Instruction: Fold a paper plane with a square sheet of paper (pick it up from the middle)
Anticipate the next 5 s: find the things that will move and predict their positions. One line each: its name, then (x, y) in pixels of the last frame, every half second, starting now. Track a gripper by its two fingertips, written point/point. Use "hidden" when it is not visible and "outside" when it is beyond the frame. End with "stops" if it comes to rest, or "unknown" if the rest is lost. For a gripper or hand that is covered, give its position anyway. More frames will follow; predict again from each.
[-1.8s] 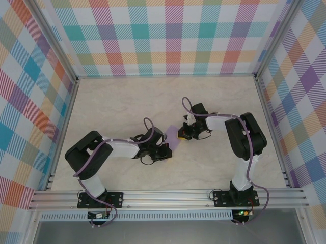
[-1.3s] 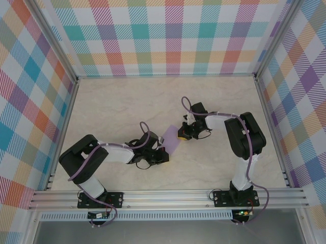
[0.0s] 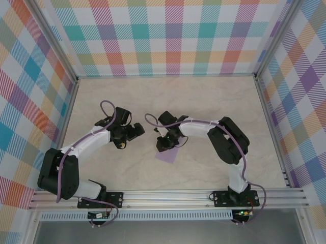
robot's left gripper: (126, 142)/(141, 133) (130, 143)/(144, 134) (127, 145)/(141, 136) (126, 145)/(141, 136) (126, 145)/(141, 136) (126, 145)/(141, 136) (126, 145)/(141, 136) (127, 146)/(141, 137) (135, 145)/(145, 138) (157, 149)/(159, 148) (164, 155)/(164, 155)
robot's right gripper: (159, 151)/(161, 150) (164, 146)/(172, 143) (161, 161)/(174, 155) (162, 161)/(175, 155) (163, 160)/(174, 155) (163, 160)/(174, 155) (163, 159)/(174, 155) (163, 158)/(174, 155) (165, 157)/(174, 155) (166, 155)/(174, 155) (168, 152)/(176, 153)

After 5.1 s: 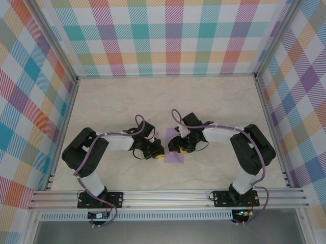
robot's left gripper: (164, 155)/(164, 155) (165, 155)/(165, 155) (169, 154)/(169, 154) (172, 151)/(173, 151) (172, 151)/(173, 150) (173, 150)/(174, 149) (177, 147)/(178, 146) (176, 148)/(177, 148) stops
robot's right gripper: (169, 151)/(177, 151) (173, 146)/(179, 147) (176, 149)/(179, 150) (175, 147)/(179, 148) (177, 145)/(183, 147) (179, 148)/(180, 148) (182, 147)/(182, 148) stops

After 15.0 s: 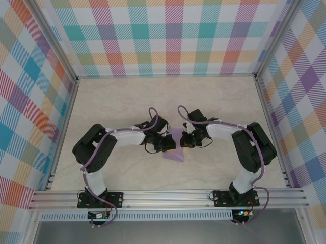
robot's left gripper: (174, 149)/(175, 149) (175, 146)/(176, 145) (165, 146)/(165, 146) (165, 146)/(166, 146) (172, 149)/(172, 149) (174, 149)/(175, 149) stops
robot's right gripper: (181, 146)/(182, 146) (180, 146)/(180, 146) (173, 147)/(173, 147) (177, 150)/(177, 150) (180, 147)/(180, 147) stops

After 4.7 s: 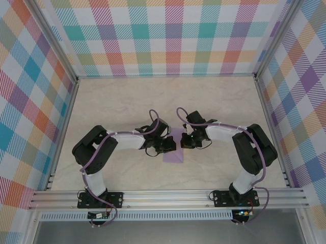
robot's left gripper: (175, 150)/(176, 149) (175, 150)/(176, 150) (175, 151)/(175, 150) (175, 151)/(175, 150) (175, 150)/(175, 150) (176, 146)/(176, 146) (172, 147)/(173, 147) (165, 142)/(166, 142) (167, 138)/(168, 138) (171, 146)/(171, 146) (170, 146)/(170, 146)
robot's right gripper: (182, 147)/(182, 147) (182, 147)/(182, 147) (182, 147)/(182, 147) (182, 144)/(183, 144) (181, 148)/(181, 148) (181, 148)/(181, 148) (181, 147)/(181, 147) (181, 147)/(181, 147) (181, 147)/(181, 147) (180, 147)/(180, 147) (174, 150)/(174, 150)

